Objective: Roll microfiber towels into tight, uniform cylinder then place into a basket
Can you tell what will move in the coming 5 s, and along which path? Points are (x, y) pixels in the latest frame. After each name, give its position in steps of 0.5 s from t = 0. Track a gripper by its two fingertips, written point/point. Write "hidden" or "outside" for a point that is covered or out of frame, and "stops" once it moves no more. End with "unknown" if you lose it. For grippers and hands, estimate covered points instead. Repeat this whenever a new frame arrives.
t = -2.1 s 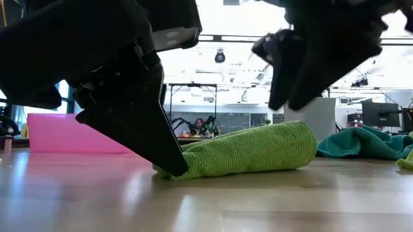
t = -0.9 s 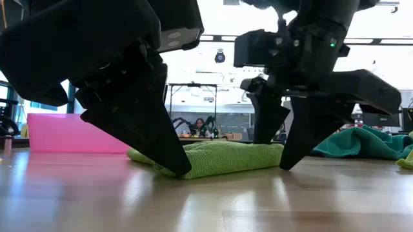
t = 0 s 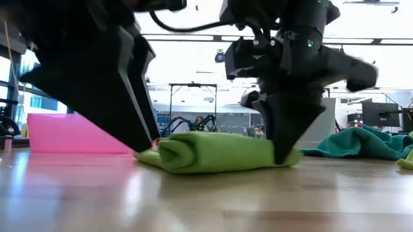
green microfiber towel: (218, 153) (240, 143) (247, 140) (246, 142) (248, 145) (252, 149) (254, 151) (257, 153) (257, 153) (255, 154) (247, 157)
robot's left gripper: (160, 122)/(154, 129) (184, 78)/(184, 79) (214, 102)/(219, 107) (218, 106)/(222, 114) (219, 125)/(221, 136) (209, 151)/(209, 161) (193, 173)/(197, 176) (203, 172)/(210, 172) (207, 172)/(214, 171) (209, 171)/(216, 170) (209, 171)/(217, 170)
robot's right gripper: (291, 178)/(290, 178) (308, 145)/(308, 146) (290, 140)/(290, 140) (292, 140)/(292, 141) (293, 140)/(293, 141) (291, 145)/(287, 152) (316, 73)/(298, 90) (324, 62)/(299, 69) (349, 85)/(317, 91) (329, 144)/(303, 140) (325, 145)/(291, 139)

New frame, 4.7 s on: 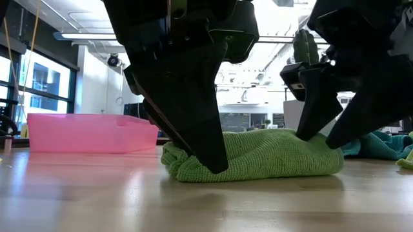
green microfiber towel: (254, 155) (243, 158) (240, 157) (241, 154) (248, 148) (256, 148) (261, 152) (258, 149) (255, 149) (251, 150) (246, 152)
robot's left gripper: (209, 171)/(217, 170) (209, 171)/(217, 170) (214, 161)/(222, 157) (215, 139)/(222, 133) (227, 92)/(229, 90) (229, 114)/(228, 122) (220, 148)/(223, 152) (203, 162)/(209, 162) (200, 164)/(210, 163) (201, 164)/(210, 163) (202, 159)/(212, 157)
robot's right gripper: (326, 143)/(300, 138) (316, 155)/(280, 146) (300, 177)/(278, 166) (306, 180)/(302, 179) (308, 168)/(307, 170) (307, 158)/(306, 160) (312, 157)/(310, 162) (320, 107)/(303, 121) (343, 105)/(313, 107) (323, 155)/(293, 146) (317, 183)/(289, 171)

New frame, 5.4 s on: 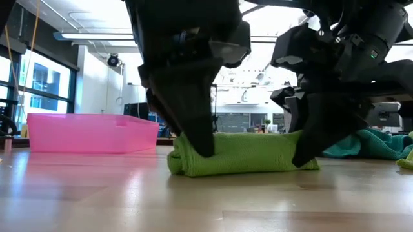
green microfiber towel: (243, 154) (259, 152) (274, 150) (287, 149) (298, 155) (288, 153) (281, 152) (283, 153) stops
robot's left gripper: (200, 143)/(207, 140) (149, 98)/(150, 94) (215, 45)/(219, 33) (251, 106)/(259, 107) (246, 152)/(254, 157) (214, 170)/(227, 171) (233, 166)/(250, 164) (240, 163)/(257, 160) (240, 132)/(249, 130) (232, 106)/(239, 101) (278, 73)/(294, 61)
robot's right gripper: (302, 178)/(300, 177) (329, 180)/(328, 180) (344, 165)/(343, 165) (352, 164)/(352, 166) (362, 152)/(351, 169) (334, 63)/(301, 81) (344, 103)/(308, 104) (372, 163)/(320, 157) (371, 175)/(331, 176) (366, 173)/(336, 181) (368, 173)/(335, 180)

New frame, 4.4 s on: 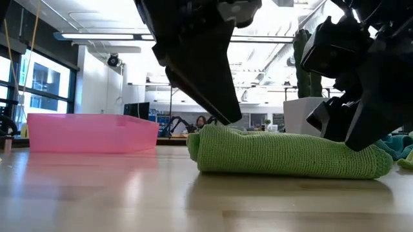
green microfiber towel: (288, 153) (286, 154) (282, 153) (271, 150) (260, 147) (253, 147) (251, 148) (230, 146) (188, 113) (140, 78) (110, 112)
robot's left gripper: (233, 106)/(240, 102) (275, 77)/(288, 66) (279, 73)/(295, 59) (279, 61)/(295, 39) (256, 86)/(270, 83) (253, 130)/(264, 135) (240, 145)/(247, 152) (238, 149)/(239, 149) (179, 103)/(179, 104) (136, 72)/(136, 72) (107, 106)/(106, 106)
robot's right gripper: (366, 173)/(335, 180) (367, 173)/(336, 180) (360, 144)/(316, 152) (294, 161)/(282, 154) (292, 161)/(280, 155) (291, 160)/(280, 154) (290, 159)/(279, 153) (290, 159)/(279, 153) (296, 143)/(281, 147) (299, 148)/(281, 148) (301, 152)/(284, 151)

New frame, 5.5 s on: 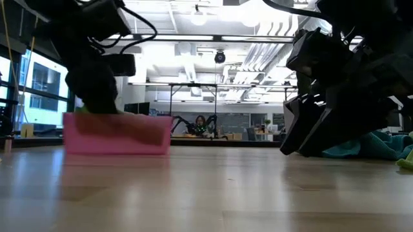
green microfiber towel: (118, 128) (121, 132) (125, 136) stops
pink plastic basket: (117, 134) (121, 134) stops
yellow microfiber towel: hidden hidden hidden hidden hidden hidden (19, 156) (68, 146) (81, 143) stops
robot's left gripper: (122, 121)/(122, 121) (118, 139)/(118, 139) (127, 130)/(131, 131) (140, 104)/(143, 103) (81, 69)/(82, 54) outside outside (169, 120)/(180, 116) (198, 82)/(207, 70) (172, 105)/(182, 104) (160, 119)/(168, 122)
robot's right gripper: (301, 154)/(284, 152) (301, 153)/(283, 151) (301, 153)/(283, 151) (301, 153)/(283, 151) (295, 148)/(282, 151) (271, 111)/(261, 123) (257, 80)/(248, 99) (272, 77)/(256, 98) (256, 96)/(245, 104) (228, 122)/(221, 126) (218, 123)/(213, 127)

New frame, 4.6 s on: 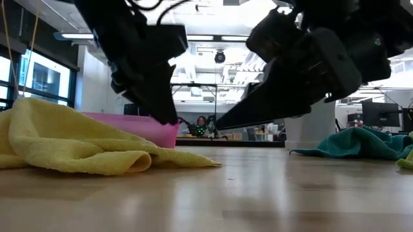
yellow microfiber towel: (81, 143) (81, 143) (81, 143) (81, 143) (80, 143) (78, 143) (94, 138) (164, 111) (206, 109) (238, 114) (252, 120)
robot's left gripper: (169, 113)/(178, 112) (158, 118)/(167, 122) (150, 116)/(159, 122) (175, 103)/(185, 107) (174, 47)/(184, 41) outside outside outside outside outside (181, 65)/(184, 62)
robot's right gripper: (222, 122)/(216, 126) (220, 125)/(214, 129) (221, 128)/(216, 131) (227, 130)/(217, 130) (225, 163)/(212, 150) (174, 184)/(172, 170) (175, 149)/(175, 149) (211, 13)/(211, 13) outside (263, 49)/(263, 49) (267, 66)/(267, 66)

